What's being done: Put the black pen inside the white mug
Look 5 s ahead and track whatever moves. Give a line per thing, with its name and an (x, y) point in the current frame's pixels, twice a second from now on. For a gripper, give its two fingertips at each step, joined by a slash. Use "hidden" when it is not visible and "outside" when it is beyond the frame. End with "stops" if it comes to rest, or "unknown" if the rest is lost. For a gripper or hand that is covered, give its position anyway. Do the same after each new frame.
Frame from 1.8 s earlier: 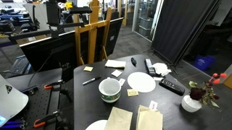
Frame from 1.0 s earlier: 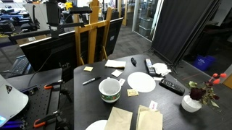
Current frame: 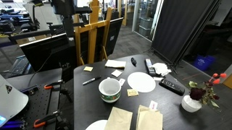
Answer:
black pen with grey barrel: (92, 80) (92, 80) (92, 80) (92, 80) (92, 80) (92, 80) (92, 80) (92, 80) (92, 80) (93, 78) (96, 70)
gripper: (73, 45)/(71, 40) (82, 54)/(78, 48) (89, 62)/(85, 55) (89, 70)/(86, 62) (91, 74)/(88, 66) (94, 77)/(90, 70) (97, 80)/(92, 72) (97, 82)/(93, 75) (96, 81)/(94, 79) (96, 80)/(95, 78) (100, 70)/(100, 69)

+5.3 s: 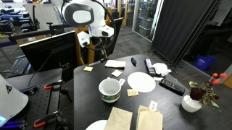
black pen with grey barrel: (99, 62) (99, 53) (101, 52) (106, 53) (109, 55) (110, 56) (112, 61) (114, 68) (115, 75) (114, 84) (112, 91)
gripper: (103, 62)/(102, 61) (103, 53)/(103, 52) (104, 51)/(103, 51) (110, 53)/(110, 52) (112, 54)/(113, 54) (111, 55)/(113, 55) (112, 61)/(114, 60) (115, 68)/(117, 68) (115, 76)/(117, 75) (115, 80)/(118, 80) (111, 79)/(122, 78)

